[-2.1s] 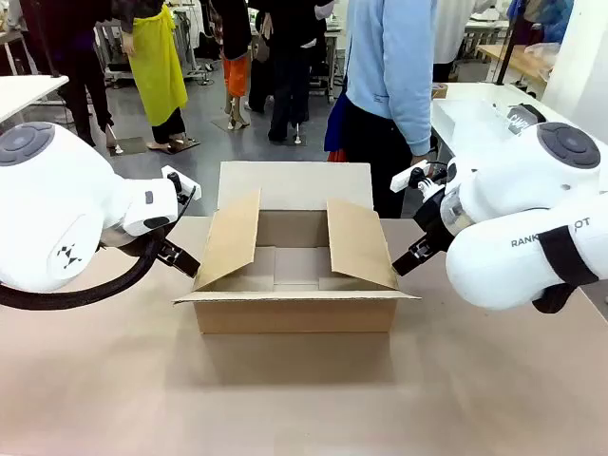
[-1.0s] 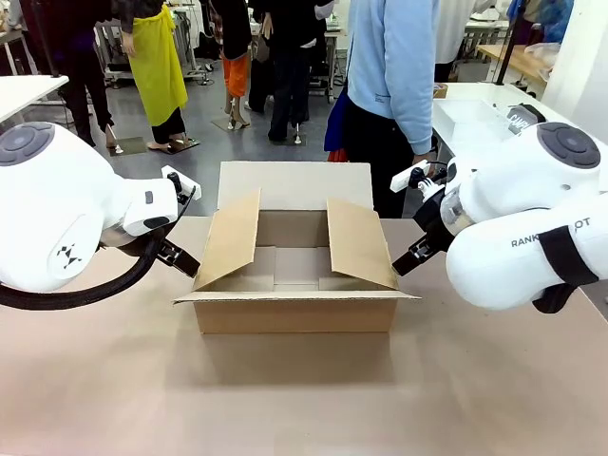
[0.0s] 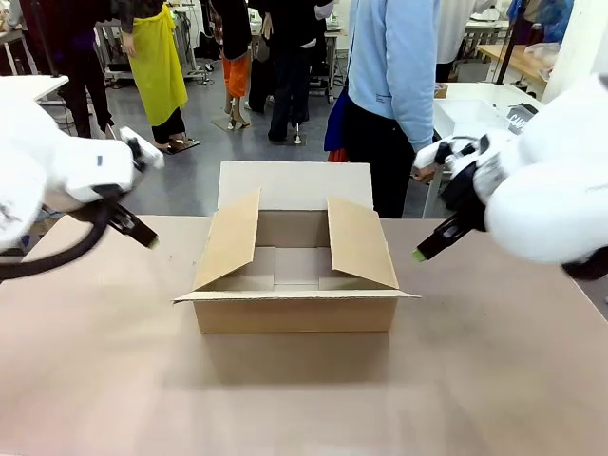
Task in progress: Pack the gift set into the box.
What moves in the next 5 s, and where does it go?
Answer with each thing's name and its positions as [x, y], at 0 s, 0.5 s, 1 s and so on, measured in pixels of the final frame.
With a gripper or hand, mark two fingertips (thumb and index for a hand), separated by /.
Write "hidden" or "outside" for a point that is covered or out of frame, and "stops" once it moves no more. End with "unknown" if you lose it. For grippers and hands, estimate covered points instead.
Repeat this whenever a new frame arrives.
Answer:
hand on the left: [411, 177]/[419, 181] [411, 177]/[419, 182] [410, 177]/[418, 183] [403, 179]/[412, 184] [403, 179]/[412, 184] outside outside outside [392, 178]/[401, 185] [397, 178]/[406, 184] [399, 179]/[408, 185]
hand on the right: outside outside [454, 89]/[463, 94] [485, 98]/[495, 104] [487, 96]/[499, 93] outside outside outside [504, 109]/[519, 107] [467, 100]/[481, 98] [457, 100]/[470, 102]
robot's left gripper: [153, 246]/[121, 221] [62, 188]/[53, 190] outside outside [98, 216]/[104, 222] [157, 238]/[153, 232] [248, 219]/[215, 220] [287, 210]/[239, 209] [270, 232]/[222, 224] [256, 245]/[210, 233] [239, 230]/[190, 217]
robot's right gripper: [447, 233]/[416, 256] [532, 205]/[517, 192] outside outside [456, 178]/[422, 176] [405, 186]/[368, 194] [374, 202]/[367, 224] [380, 213]/[377, 242] [384, 211]/[382, 241] stops

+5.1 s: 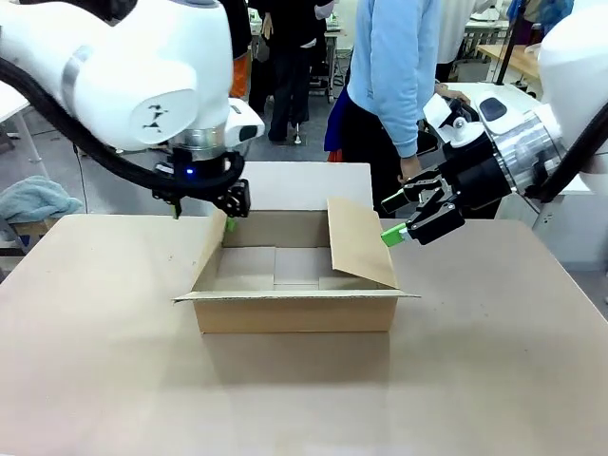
hand on the left: [399, 180]/[408, 185] [395, 181]/[405, 187] [383, 185]/[392, 191] [398, 184]/[408, 189] [403, 182]/[413, 188] [402, 182]/[411, 187] [391, 182]/[400, 187] [378, 181]/[387, 187] outside outside [453, 92]/[462, 100]
hand on the right: [456, 101]/[469, 104] [518, 94]/[536, 93] [524, 120]/[540, 124] outside outside outside outside outside outside outside outside
robot's left gripper: [229, 226]/[180, 214] [178, 226]/[126, 226] [167, 244]/[126, 258] stops
robot's right gripper: [384, 210]/[383, 240] [384, 210]/[383, 240] [384, 210]/[383, 240] [365, 203]/[352, 229] [345, 220]/[310, 242] [361, 223]/[313, 234] [352, 230]/[305, 232] [374, 230]/[330, 238] [413, 203]/[366, 211] [463, 217]/[411, 216] [474, 258]/[422, 247]

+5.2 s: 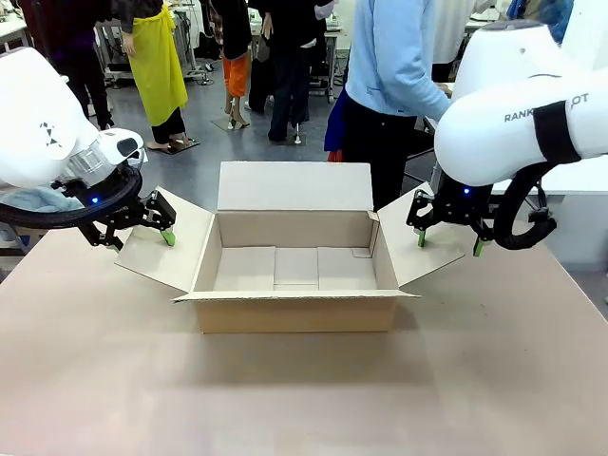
white plastic basket: hidden hidden hidden [442, 137] [435, 142] [392, 131] [332, 154] [291, 245] [294, 263] stops
gray zippered pouch: hidden hidden hidden [435, 129] [428, 134] [386, 120] [328, 139] [286, 231] [290, 256] stops
white digital clock: hidden hidden hidden [454, 141] [450, 147] [409, 136] [351, 160] [313, 253] [313, 276] stops
hand on the left: [453, 92]/[462, 100] [442, 111]/[442, 126] [418, 120]/[418, 139] [393, 123]/[398, 142] [384, 126]/[384, 147] [342, 99]/[330, 119] [278, 112]/[258, 130] [233, 204]/[208, 230] [248, 212]/[219, 247] outside outside
hand on the right: outside [449, 91]/[462, 95] [448, 101]/[461, 108] [449, 109]/[462, 122] [454, 105]/[466, 122] [441, 105]/[449, 121] [408, 131]/[411, 153] [371, 204]/[373, 235] [362, 213]/[371, 255] [373, 210]/[379, 227] [371, 205]/[375, 218]
robot's left gripper: [171, 243]/[126, 254] [171, 243]/[126, 254] [171, 243]/[126, 254] [171, 243]/[126, 254] [171, 243]/[126, 254] [171, 243]/[126, 254] [171, 243]/[126, 254] [171, 243]/[126, 254] [171, 243]/[126, 254] [171, 242]/[127, 253] [132, 203]/[113, 231]
robot's right gripper: [475, 254]/[423, 243] [475, 251]/[423, 241] [475, 252]/[423, 241] [475, 252]/[423, 241] [475, 252]/[423, 241] [475, 252]/[423, 241] [475, 252]/[423, 241] [475, 252]/[423, 241] [475, 252]/[423, 241] [474, 251]/[423, 241] [481, 215]/[439, 187]

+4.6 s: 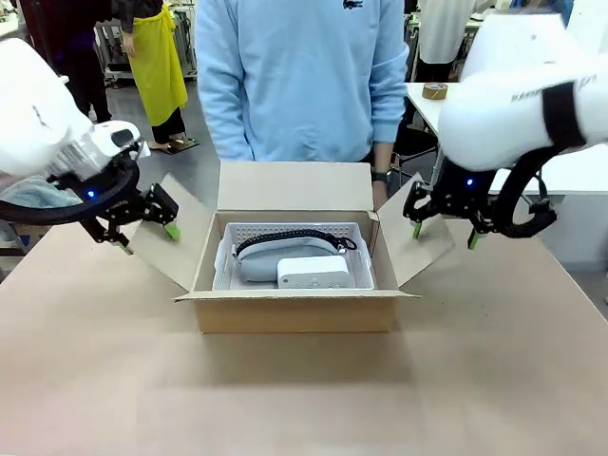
brown cardboard box: [295, 260] [295, 260] [295, 260] [295, 260] [295, 260] [295, 263] [295, 270] [295, 274] [299, 282] stops
hand on the left: outside outside outside outside [250, 220]/[250, 237] [232, 207]/[239, 241] [230, 255]/[223, 297] [261, 260]/[249, 295] [252, 249]/[234, 285] [251, 231]/[226, 260] [256, 228]/[230, 252]
hand on the right: [375, 210]/[380, 221] [370, 204]/[374, 218] [371, 209]/[377, 220] [360, 217]/[366, 228] [348, 225]/[355, 235] [367, 208]/[365, 232] [361, 218]/[348, 217] [346, 224]/[333, 219] [338, 242]/[358, 246] [346, 254]/[369, 266] [340, 232]/[364, 250]
robot's left gripper: [174, 239]/[131, 251] [101, 201]/[96, 234] [32, 188]/[57, 241] [22, 178]/[52, 233] [23, 184]/[52, 238] stops
robot's right gripper: [471, 248]/[419, 237] [494, 216]/[460, 181] [535, 240]/[537, 185] [524, 229]/[519, 177] stops

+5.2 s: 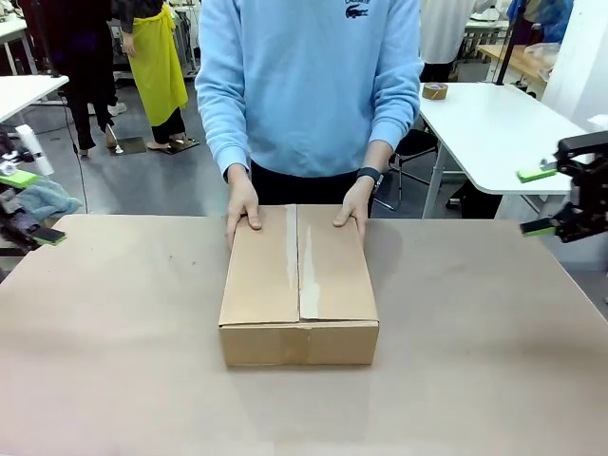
hand on the left: [258, 227]/[231, 249] [259, 227]/[230, 249] [260, 227]/[230, 249] [260, 227]/[231, 249] [261, 227]/[231, 249] [261, 227]/[231, 249] [261, 227]/[231, 249] [265, 222]/[240, 242] [269, 217]/[252, 232] [274, 211]/[263, 223] [313, 194]/[304, 203]
hand on the right: [337, 223]/[362, 244] [337, 221]/[362, 244] [338, 221]/[362, 243] [338, 221]/[362, 243] [338, 221]/[362, 243] [338, 221]/[362, 243] [338, 221]/[362, 243] [345, 219]/[364, 236] [353, 215]/[366, 227] [362, 212]/[368, 218] [396, 146]/[407, 146]
robot's left gripper: [26, 185]/[55, 238] [205, 252]/[221, 263] [223, 260]/[236, 261] [245, 237]/[259, 215] [241, 227]/[249, 201] [243, 252]/[256, 222] [248, 272]/[260, 242] [261, 273]/[271, 241] stops
robot's right gripper: [524, 229]/[519, 177] [362, 232]/[340, 217] [370, 234]/[353, 233] [340, 184]/[336, 202] [326, 229]/[336, 254] [326, 239]/[335, 263] [325, 249]/[334, 274] [333, 246]/[342, 274] stops

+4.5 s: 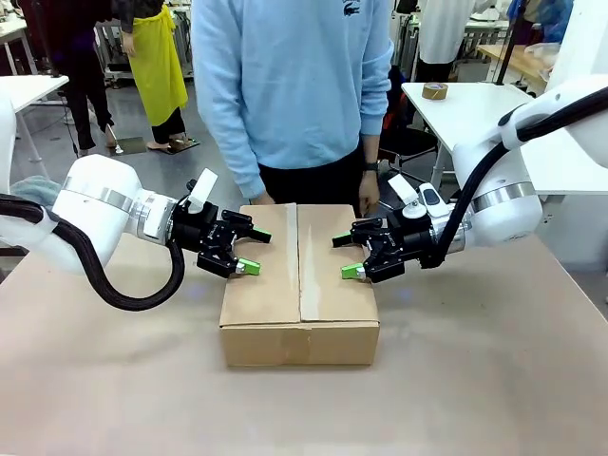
brown tape roll: [435, 91] [435, 91] [427, 94] [387, 107] [347, 120] [315, 133] [314, 142] [309, 156] [305, 166] stops
hand on the left: [274, 211]/[263, 223] [313, 194]/[304, 203] [341, 177]/[333, 184] [324, 159]/[318, 166] [307, 141]/[302, 149] [294, 137]/[290, 147] [298, 192]/[290, 206] [301, 283]/[294, 297] [303, 346]/[294, 363] [324, 346]/[301, 363] [354, 338]/[316, 350]
hand on the right: [362, 212]/[368, 218] [396, 146]/[407, 146] [415, 94]/[431, 91] [376, 100]/[391, 104] [337, 106]/[352, 117] [307, 112]/[321, 130] [312, 121]/[325, 141] [308, 138]/[320, 159] [304, 151]/[317, 171] stops

